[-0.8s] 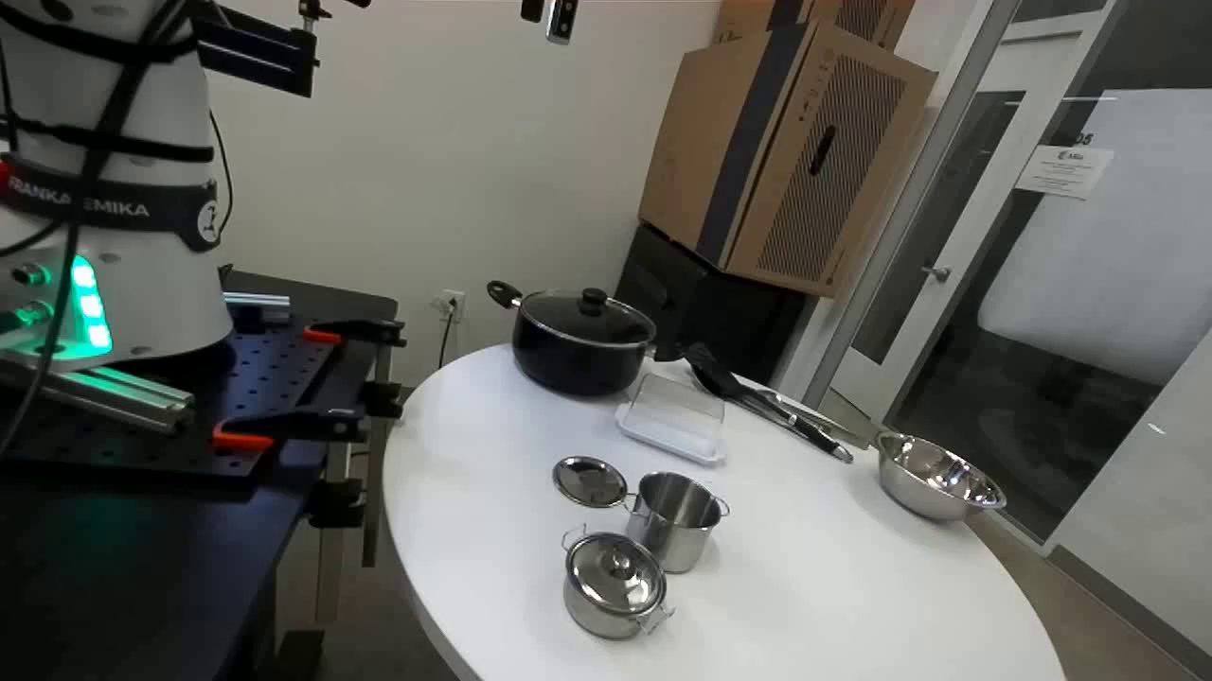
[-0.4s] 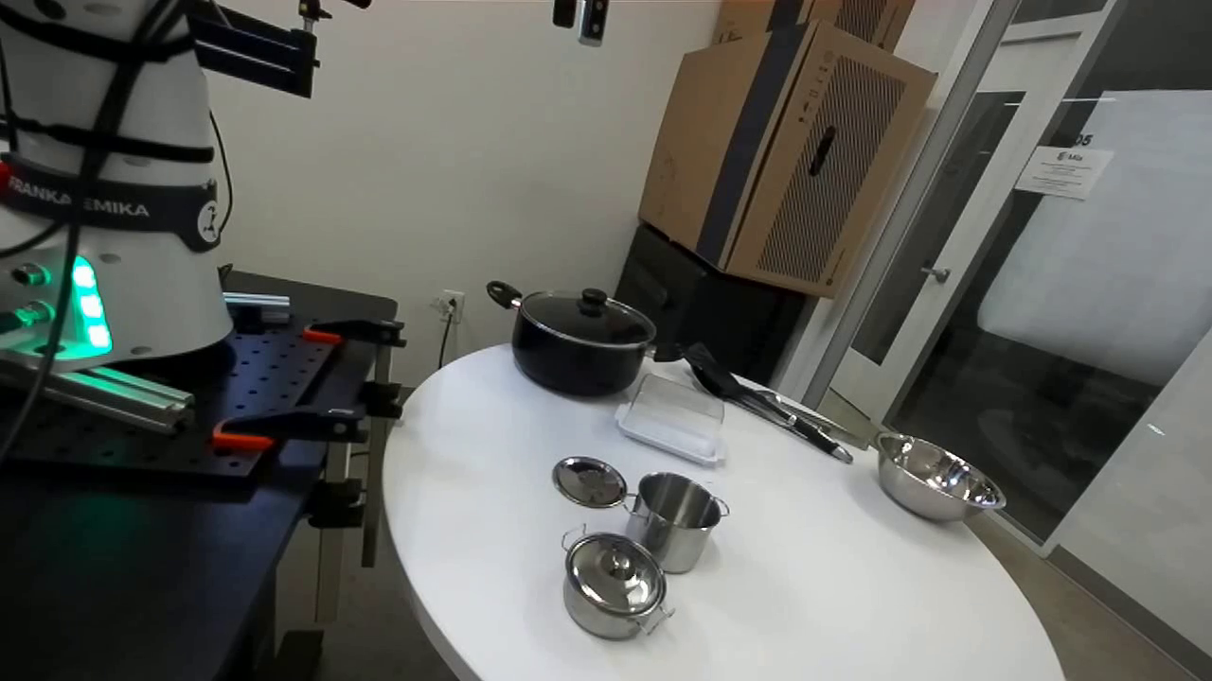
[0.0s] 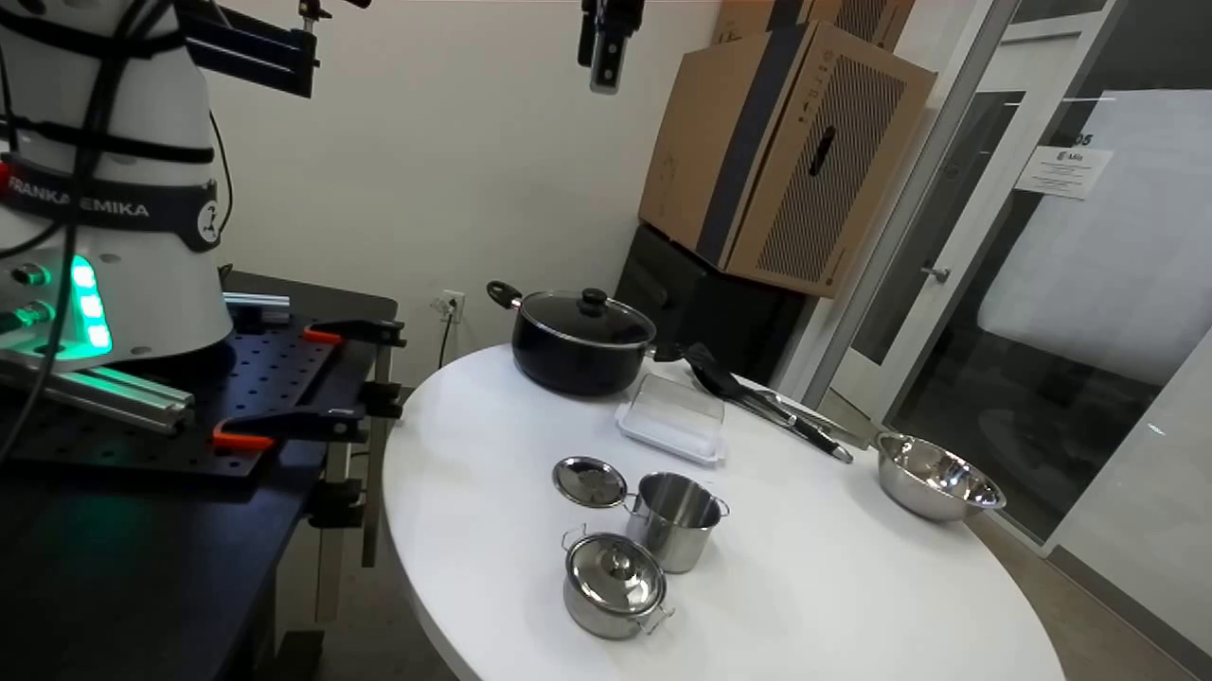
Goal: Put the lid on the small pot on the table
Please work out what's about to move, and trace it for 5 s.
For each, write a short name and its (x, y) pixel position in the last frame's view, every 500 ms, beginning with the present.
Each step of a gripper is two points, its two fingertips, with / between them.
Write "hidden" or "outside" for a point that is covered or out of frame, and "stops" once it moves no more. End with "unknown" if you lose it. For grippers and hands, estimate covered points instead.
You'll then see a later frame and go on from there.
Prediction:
gripper: (603, 95)/(590, 72) (552, 231)/(577, 189) (604, 337)/(626, 290) (609, 344)/(630, 298) (598, 435)/(628, 379) (623, 511)/(650, 450) (614, 568)/(643, 506) (607, 574)/(636, 515) (615, 579)/(643, 523) (612, 580)/(642, 523) (585, 583)/(615, 530)

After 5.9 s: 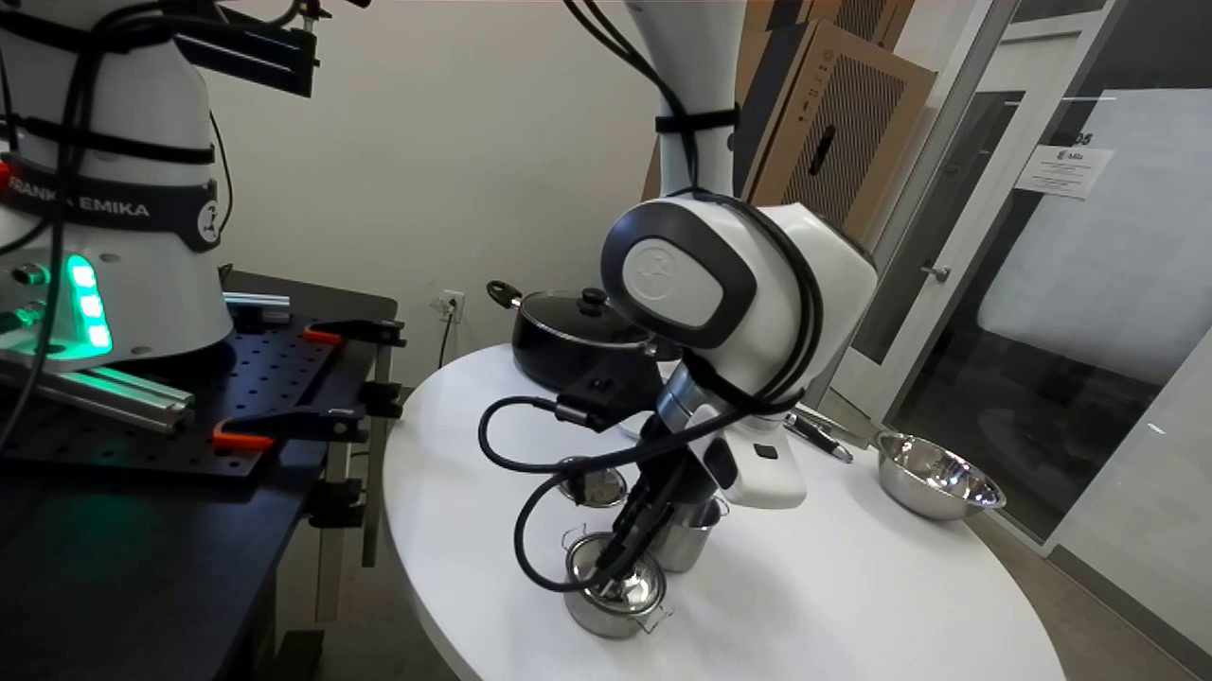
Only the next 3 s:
small steel pot lid: (615, 571) (619, 570) (620, 556) (611, 522) (511, 486) (510, 507) (517, 533)
gripper: (594, 588)/(619, 541) (612, 567)/(618, 554) (614, 561)/(619, 550) (607, 511)/(610, 499) (509, 481)/(511, 470) (505, 503)/(508, 491) (520, 539)/(525, 502)

